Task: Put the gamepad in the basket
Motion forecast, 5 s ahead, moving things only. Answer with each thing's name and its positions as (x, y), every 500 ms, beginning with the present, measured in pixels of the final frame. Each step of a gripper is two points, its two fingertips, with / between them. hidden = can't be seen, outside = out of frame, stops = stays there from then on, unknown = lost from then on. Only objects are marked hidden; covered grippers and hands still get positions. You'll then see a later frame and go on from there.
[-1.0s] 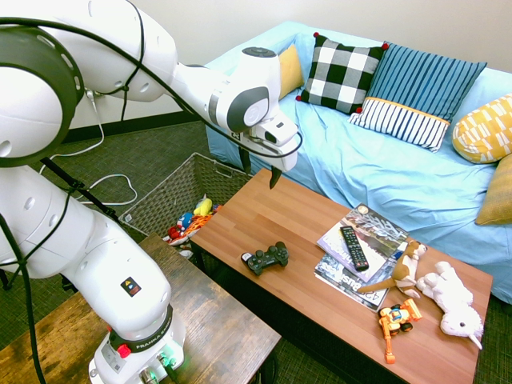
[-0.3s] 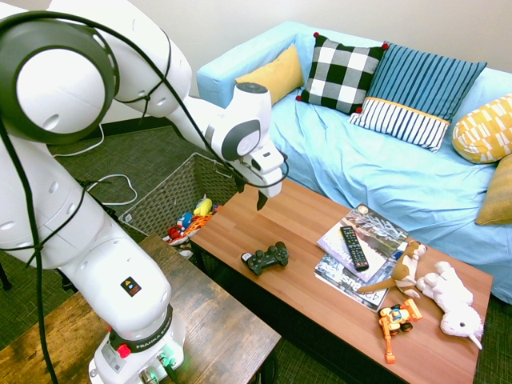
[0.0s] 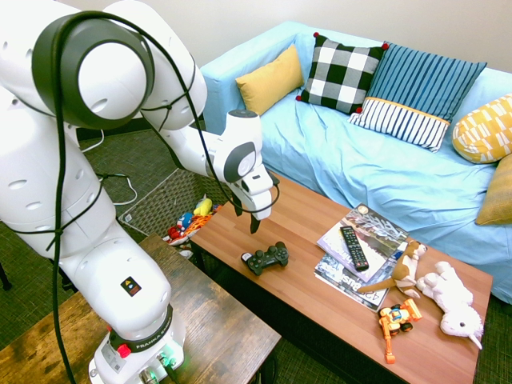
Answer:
black gamepad: (266, 258) (266, 258) (266, 258) (266, 258) (265, 242) (263, 226) (251, 188) (210, 148) (190, 163) (190, 179) (191, 195)
robot gripper: (239, 216)/(252, 234) (250, 242)/(261, 261) (262, 251)/(270, 269) (264, 253)/(270, 270) (263, 239)/(269, 253) (261, 223)/(267, 235) (250, 186)/(256, 195) (207, 147)/(214, 154) (187, 161)/(194, 167) (188, 177)/(195, 183) (188, 193)/(196, 198)

